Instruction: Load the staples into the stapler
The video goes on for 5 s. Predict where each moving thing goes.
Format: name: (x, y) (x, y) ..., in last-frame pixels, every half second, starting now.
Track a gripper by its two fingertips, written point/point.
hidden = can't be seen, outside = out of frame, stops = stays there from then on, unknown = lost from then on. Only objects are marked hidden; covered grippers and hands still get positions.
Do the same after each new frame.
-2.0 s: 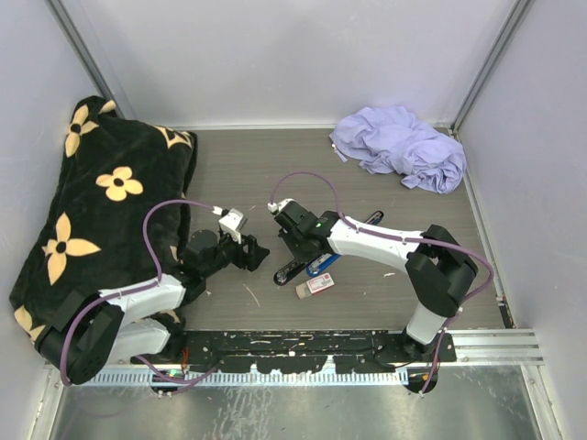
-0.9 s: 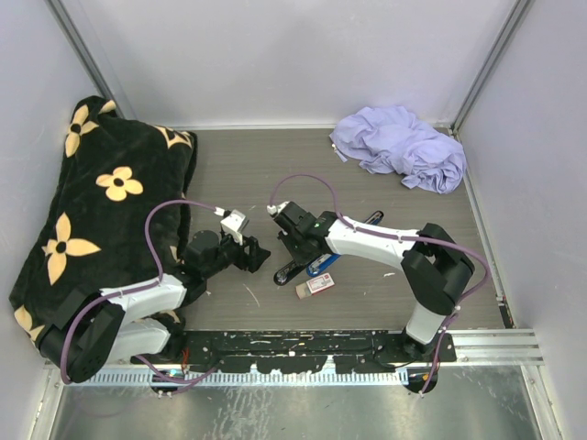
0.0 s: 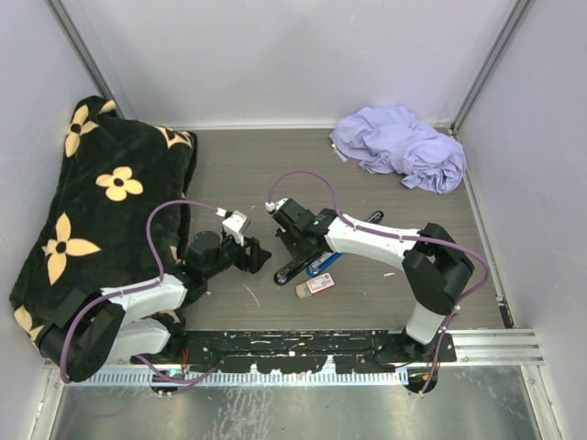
robot's left gripper: (254, 242)/(270, 252) (254, 242)/(271, 252) (254, 242)/(270, 253) (255, 242)/(271, 253) (255, 242)/(271, 253) (255, 242)/(271, 253) (258, 243)/(273, 255) (276, 262)/(289, 277) (282, 266)/(291, 276) (287, 269)/(290, 272) (287, 268)/(290, 272)

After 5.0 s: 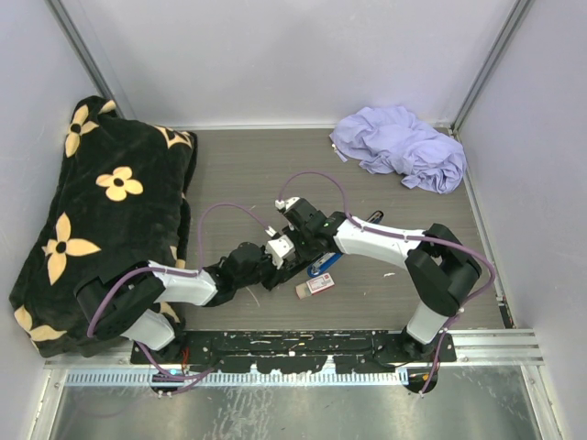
robot's left gripper: (287, 268)/(290, 272) (287, 268)/(290, 272) (287, 268)/(290, 272) (289, 269)/(292, 274) (272, 240)/(290, 254) (231, 236)/(252, 240) (234, 236)/(253, 241) (238, 237)/(255, 242) (246, 241)/(260, 247) (273, 262)/(285, 275) (283, 269)/(293, 281)
robot's right gripper: (298, 257)/(306, 252) (298, 257)/(303, 254) (294, 252)/(297, 252) (296, 240)/(301, 238) (301, 239)/(308, 236) (281, 255)/(290, 249) (282, 254)/(291, 246) (285, 253)/(291, 247) (285, 252)/(289, 248) (289, 236)/(293, 234) (299, 254)/(303, 251)

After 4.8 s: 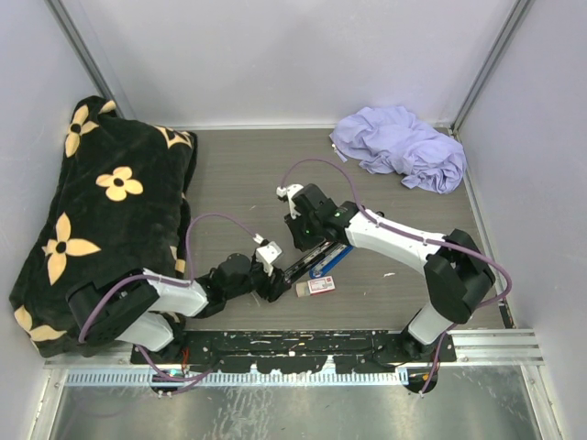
robot's right gripper: (297, 245)/(301, 242) (298, 257)/(302, 255) (296, 263)/(300, 261) stops

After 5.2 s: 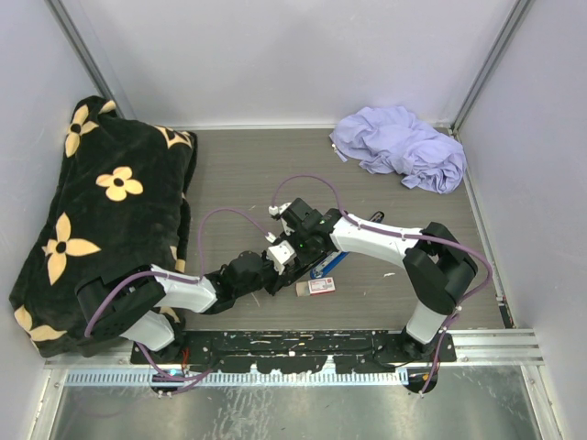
robot's left gripper: (291, 271)/(293, 275) (290, 271)/(293, 275) (290, 271)/(293, 275) (290, 271)/(293, 275) (291, 271)/(293, 275) (290, 271)/(293, 275) (290, 272)/(293, 275) (290, 270)/(294, 275) (278, 260)/(293, 278) (270, 239)/(290, 254) (291, 251)/(305, 265)
robot's right gripper: (298, 264)/(302, 261) (297, 262)/(302, 259) (297, 263)/(301, 260) (296, 264)/(300, 261) (297, 266)/(301, 263) (297, 266)/(301, 263) (295, 268)/(301, 264) (295, 267)/(305, 260) (306, 240)/(320, 235) (343, 226)/(362, 226) (355, 219)/(373, 222)

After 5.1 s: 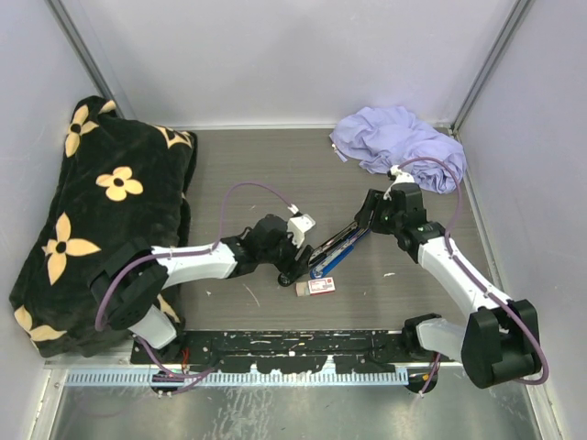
black stapler: (325, 250) (321, 251) (315, 252) (293, 258) (289, 258) (288, 257) (289, 255) (293, 253) (296, 251) stops
robot's left gripper: (294, 253)/(308, 269) (297, 263)/(304, 272) (293, 263)/(295, 266) (274, 270)/(277, 272) (271, 269)/(274, 272) (269, 266)/(271, 269) (267, 267)/(270, 269) (272, 267)/(275, 270) (291, 253)/(298, 259) (278, 227)/(301, 248) (243, 232)/(270, 245)
robot's right gripper: (356, 217)/(374, 220) (358, 216)/(375, 219) (351, 216)/(369, 219) (336, 221)/(354, 225) (323, 215)/(339, 218) (313, 218)/(328, 222) (306, 214)/(318, 219) (307, 215)/(316, 217) (312, 222)/(322, 222) (308, 226)/(324, 224) (297, 230)/(313, 224)

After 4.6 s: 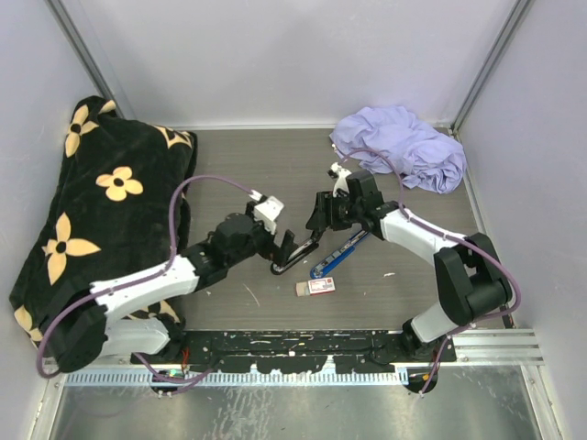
black stapler: (298, 251) (299, 253) (301, 252) (301, 251) (303, 251) (303, 251) (303, 252) (306, 253) stops
robot's left gripper: (273, 225)/(297, 245) (241, 232)/(269, 245) (243, 240)/(270, 250) (266, 252)/(283, 255) (272, 251)/(288, 255) (275, 245)/(289, 248) (283, 249)/(293, 251) (290, 250)/(298, 253) (286, 250)/(298, 255) (279, 249)/(296, 260) (295, 251)/(306, 263)
robot's right gripper: (307, 226)/(323, 224) (295, 231)/(311, 224) (291, 233)/(306, 225) (298, 238)/(308, 234) (293, 246)/(299, 244) (294, 243)/(300, 242) (295, 249)/(299, 248) (291, 246)/(295, 245) (295, 249)/(301, 247) (312, 225)/(329, 223) (323, 230)/(343, 229)

